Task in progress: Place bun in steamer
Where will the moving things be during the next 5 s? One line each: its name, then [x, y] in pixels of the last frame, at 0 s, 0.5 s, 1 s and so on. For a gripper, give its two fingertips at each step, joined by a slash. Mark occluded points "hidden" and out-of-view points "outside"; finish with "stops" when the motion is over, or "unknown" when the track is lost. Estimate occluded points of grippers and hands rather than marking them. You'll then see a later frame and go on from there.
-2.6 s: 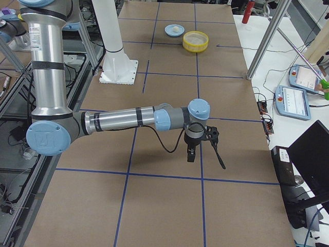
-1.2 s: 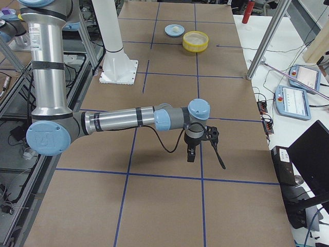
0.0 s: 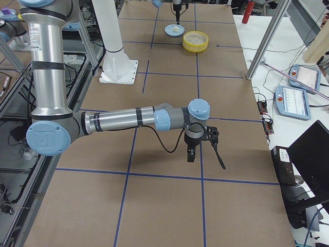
white bun: [176, 29] [176, 29] [176, 29] [176, 29] [175, 29] [179, 26] [186, 21] [193, 16] [196, 20] [196, 29] [195, 36]
right gripper (far arm): [178, 25]/[178, 22] [177, 27]/[177, 25] [176, 30]/[176, 27] [176, 31]/[176, 28] [175, 30]/[175, 28] [179, 27]/[179, 25] [186, 22]/[186, 20] [193, 17]/[193, 15] [196, 21]/[196, 19] [196, 31]/[196, 28] [195, 37]/[195, 35]

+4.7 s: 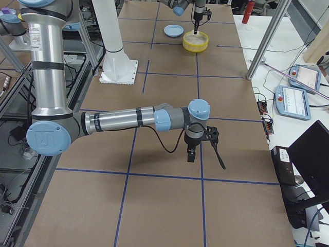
white bun: [195, 33] [194, 38] stops
right gripper (far arm): [195, 34]/[195, 32] [194, 39]/[194, 37] [194, 40]/[194, 38] [194, 41]/[194, 38] [195, 41]/[195, 38] [195, 36]/[195, 33] [195, 22]/[195, 19] [195, 7]/[195, 5] outside outside outside

